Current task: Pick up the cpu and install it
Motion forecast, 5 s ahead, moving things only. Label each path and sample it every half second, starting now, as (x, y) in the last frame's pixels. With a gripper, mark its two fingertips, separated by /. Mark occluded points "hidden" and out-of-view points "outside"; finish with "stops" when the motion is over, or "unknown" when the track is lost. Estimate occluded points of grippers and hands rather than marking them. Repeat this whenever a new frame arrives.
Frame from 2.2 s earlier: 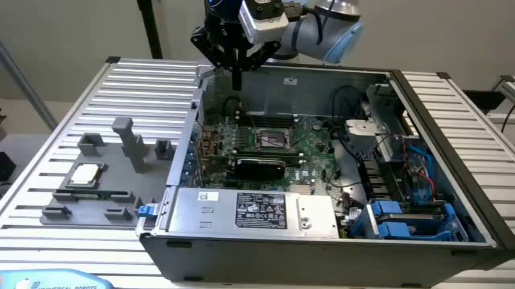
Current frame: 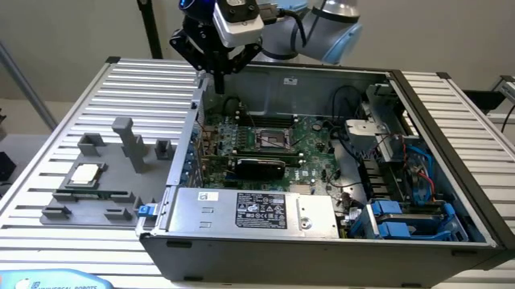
gripper: (221, 92)/(221, 92) (207, 93)/(207, 93) (193, 94)/(192, 94) (178, 94)/(178, 94) (164, 93)/(163, 93) (149, 93)/(149, 93) (135, 93)/(134, 93) (120, 92)/(119, 92) (105, 92)/(105, 92) (90, 91)/(90, 91) (75, 91)/(75, 91)

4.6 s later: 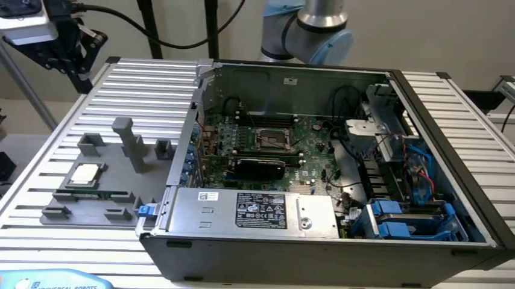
gripper: (87, 91)/(87, 91) (72, 91)/(72, 91) (58, 93)/(58, 93) (45, 96)/(45, 96) (39, 99)/(39, 99) (39, 99)/(39, 99) (39, 99)/(39, 99) (39, 99)/(38, 99) (46, 99)/(32, 98) (51, 99)/(26, 97) (56, 102)/(25, 100)

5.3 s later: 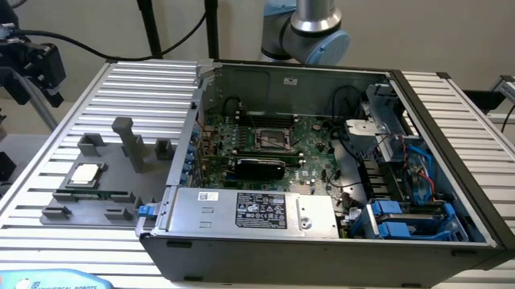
gripper: (58, 105)/(28, 103) (63, 109)/(33, 107) (66, 113)/(37, 111) (71, 118)/(38, 116) (75, 122)/(39, 120) (78, 127)/(42, 125) (80, 132)/(45, 130) (83, 137)/(47, 135) (85, 141)/(50, 140) (87, 145)/(52, 143) (89, 148)/(55, 147)

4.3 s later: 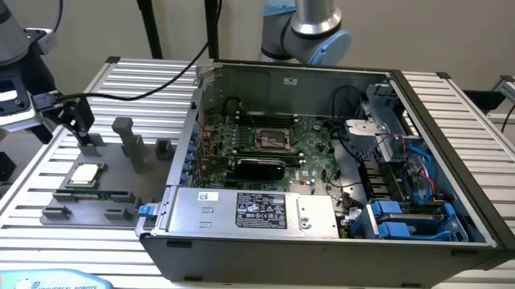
gripper: (86, 143)/(51, 142) (88, 147)/(54, 145) (90, 150)/(56, 149) (92, 153)/(59, 152) (94, 157)/(61, 155) (95, 160)/(62, 158) (96, 162)/(64, 161) (96, 165)/(64, 164) (96, 168)/(65, 167) (98, 171)/(67, 169) (99, 173)/(68, 171)

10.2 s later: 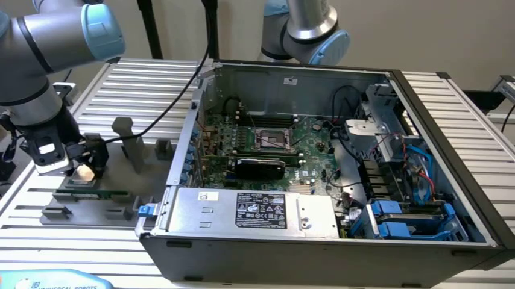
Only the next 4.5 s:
silver square CPU: (85, 173) (84, 173) (84, 173) (84, 173) (84, 173) (84, 173) (81, 169) (78, 164) (75, 159) (72, 154)
gripper: (102, 175)/(72, 174) (99, 175)/(76, 174) (99, 175)/(75, 174) (99, 175)/(75, 174) (98, 175)/(75, 174) (98, 175)/(76, 174) (97, 174)/(75, 173) (95, 170)/(72, 169) (91, 163)/(68, 163) (87, 156)/(64, 155)

